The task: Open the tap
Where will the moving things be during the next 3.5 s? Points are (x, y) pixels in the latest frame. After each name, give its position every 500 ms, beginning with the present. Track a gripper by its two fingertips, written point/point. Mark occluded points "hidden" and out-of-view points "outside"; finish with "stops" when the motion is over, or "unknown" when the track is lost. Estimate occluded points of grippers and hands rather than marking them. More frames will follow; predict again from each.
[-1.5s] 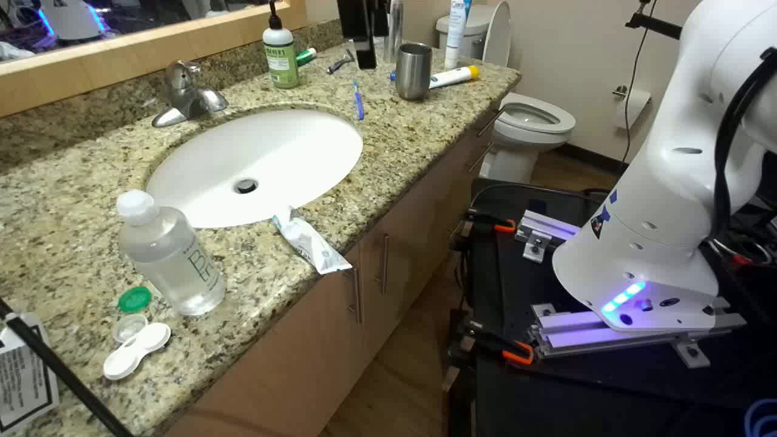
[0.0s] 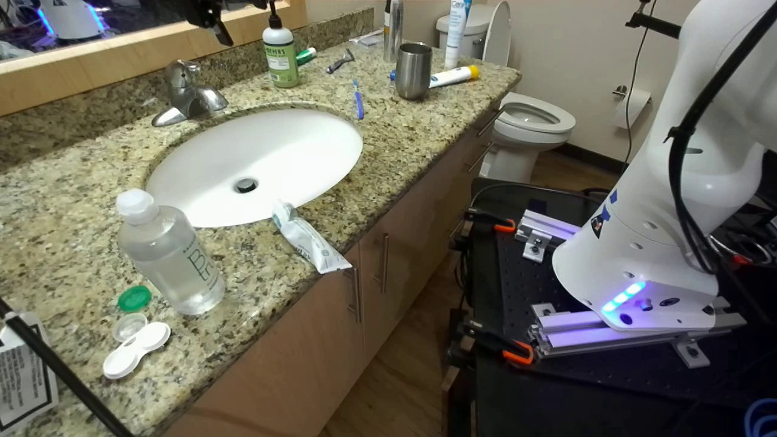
black robot gripper: (228, 45)/(262, 8) (211, 55)/(251, 28) (194, 65)/(240, 47) (185, 76)/(234, 64) (192, 89)/(238, 78) (197, 91)/(223, 84) (197, 78)/(209, 74) (195, 62)/(200, 59)

